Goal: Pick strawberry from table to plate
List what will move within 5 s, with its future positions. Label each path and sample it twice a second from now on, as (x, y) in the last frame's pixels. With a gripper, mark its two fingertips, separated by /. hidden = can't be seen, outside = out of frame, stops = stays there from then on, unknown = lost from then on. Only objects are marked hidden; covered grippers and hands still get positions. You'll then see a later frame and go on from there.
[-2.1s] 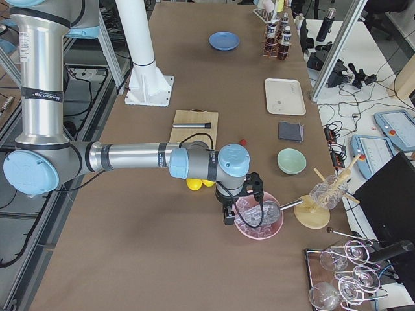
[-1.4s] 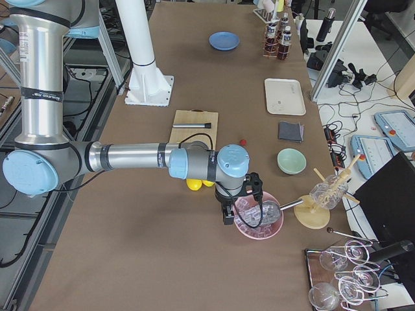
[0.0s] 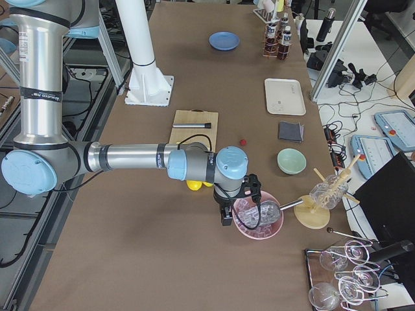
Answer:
blue plate: (224, 41) (224, 41) (224, 41) (224, 41) (224, 41) (226, 41) (229, 42) (231, 46) (231, 55) (225, 75) (221, 83)
robot's left gripper: outside/(227, 5) (227, 2)/(225, 7) (226, 9)/(225, 13) (225, 24)/(225, 29) (226, 31)/(226, 35) (227, 34)/(227, 36) (227, 35)/(227, 35) (229, 35)/(229, 35) (229, 49)/(229, 49) (223, 67)/(223, 67) (215, 78)/(215, 78)
robot's right gripper: (221, 197)/(224, 220) (221, 197)/(224, 220) (222, 191)/(225, 214) (222, 182)/(227, 203) (221, 180)/(227, 201) (221, 180)/(226, 201) (220, 179)/(225, 200) (222, 175)/(227, 196) (229, 161)/(234, 181) (237, 142)/(240, 160) (240, 129)/(243, 145)

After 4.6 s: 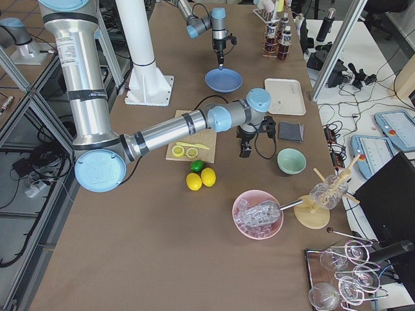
blue plate: (224, 80) (221, 84) (218, 89) stops
red strawberry: hidden hidden hidden (243, 142) (243, 142) (243, 142) (245, 134) (246, 128) hidden hidden hidden
robot's left gripper: (220, 71)/(220, 71) (214, 79)/(214, 80) (214, 80)/(214, 81) (216, 77)/(217, 81) (218, 76)/(219, 80) (218, 75)/(219, 80) (218, 75)/(219, 79) (222, 72)/(224, 76) (237, 53)/(237, 57) (242, 40)/(241, 45) (241, 38)/(241, 43)
robot's right gripper: (238, 138)/(241, 156) (239, 128)/(242, 143) (238, 129)/(242, 143) (241, 133)/(245, 146) (242, 135)/(246, 147) (242, 137)/(245, 148) (243, 139)/(244, 144) (246, 119)/(246, 123) (229, 93)/(229, 98) (217, 88)/(217, 92) (217, 90)/(217, 94)

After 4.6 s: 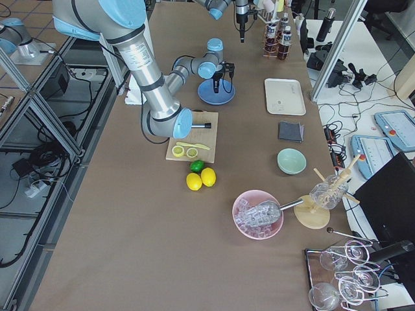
robot's left gripper: (242, 39)/(241, 44) (241, 38)/(241, 43) (242, 37)/(241, 42) (247, 19)/(246, 24) (247, 0)/(246, 5) outside outside outside outside stops
robot's right gripper: (217, 89)/(216, 93) (218, 90)/(217, 94) (220, 86)/(220, 94) (233, 91)/(233, 103) (244, 137)/(247, 153) (240, 186)/(245, 207) (235, 202)/(240, 226) stops

